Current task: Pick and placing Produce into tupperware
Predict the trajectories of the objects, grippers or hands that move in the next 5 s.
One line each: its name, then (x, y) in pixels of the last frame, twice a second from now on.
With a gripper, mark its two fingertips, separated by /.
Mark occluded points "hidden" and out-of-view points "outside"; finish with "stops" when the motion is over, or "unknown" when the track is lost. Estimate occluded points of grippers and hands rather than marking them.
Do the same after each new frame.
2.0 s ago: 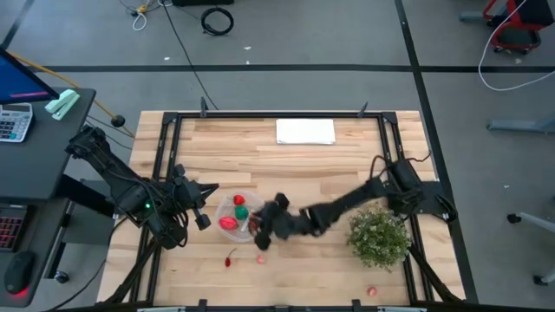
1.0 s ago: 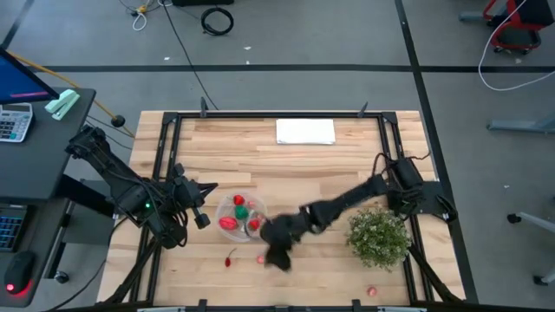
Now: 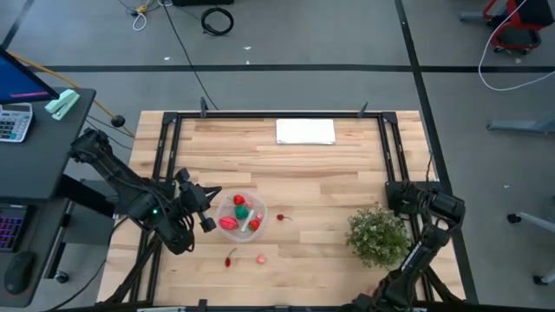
pink cherry: (372, 291) hidden hidden hidden hidden hidden hidden hidden hidden hidden (259, 208)
robot's right gripper: outside outside (374, 309)/(380, 304) (377, 300)/(382, 294) (365, 293)/(371, 285) (361, 289)/(367, 281) (354, 291)/(359, 287) (288, 258)/(291, 252) (256, 206)/(259, 201) (249, 216)/(252, 208) (272, 224)/(276, 214)

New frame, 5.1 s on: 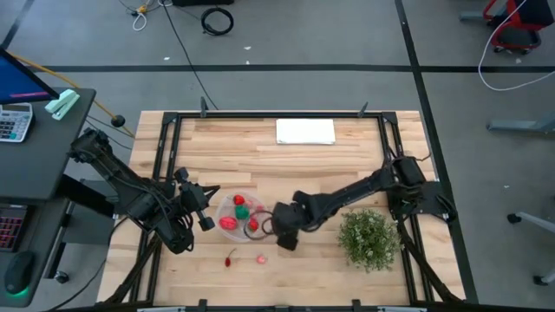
robot's left gripper: (220, 186)/(220, 187) (220, 187)/(220, 187) (220, 186)/(221, 187) (220, 186)/(221, 187) (220, 186)/(221, 187) (220, 187)/(220, 187) (220, 187)/(220, 187) (221, 244)/(221, 246) (219, 264)/(220, 268) (227, 258)/(231, 268) (227, 257)/(230, 264)
robot's right gripper: (283, 226)/(287, 216) (276, 223)/(280, 214) (280, 218)/(284, 209) (276, 215)/(278, 212) (266, 196)/(268, 194) (255, 212)/(256, 209) (254, 211)/(258, 203) (265, 231)/(267, 223) (288, 232)/(290, 221) (298, 257)/(299, 246) (298, 255)/(299, 244)

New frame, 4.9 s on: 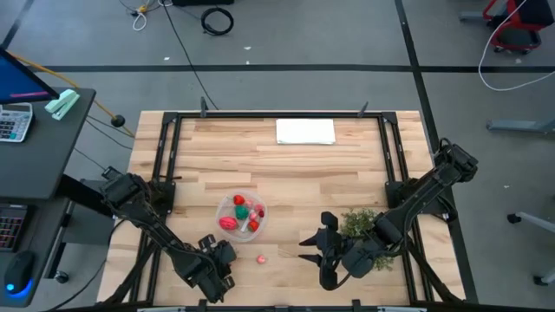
pink cherry: (258, 208) (258, 208) (258, 208) (258, 208) (258, 208) (257, 208) (249, 207) stops
robot's left gripper: (227, 257)/(230, 265) (233, 259)/(233, 260) (246, 225)/(248, 228) (250, 228)/(253, 237) (254, 260)/(255, 269) (259, 257)/(259, 268) (264, 250)/(265, 259) (265, 253)/(265, 258) (229, 217)/(231, 222) (235, 222)/(237, 228) (240, 222)/(241, 232)

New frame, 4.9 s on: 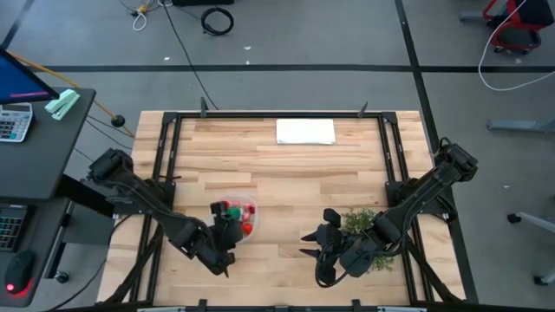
robot's left gripper: (241, 222)/(242, 232) (224, 200)/(225, 205) (183, 149)/(184, 152) (203, 179)/(203, 181) (200, 171)/(200, 172) (197, 178)/(197, 180) (203, 183)/(203, 185) (211, 185)/(211, 186) (214, 188)/(214, 190) stops
robot's right gripper: (300, 250)/(301, 240) (325, 245)/(325, 233) (358, 205)/(357, 195) (354, 213)/(348, 204) (347, 205)/(342, 197) (350, 199)/(345, 190) (352, 197)/(348, 188) (349, 189)/(346, 181) stops

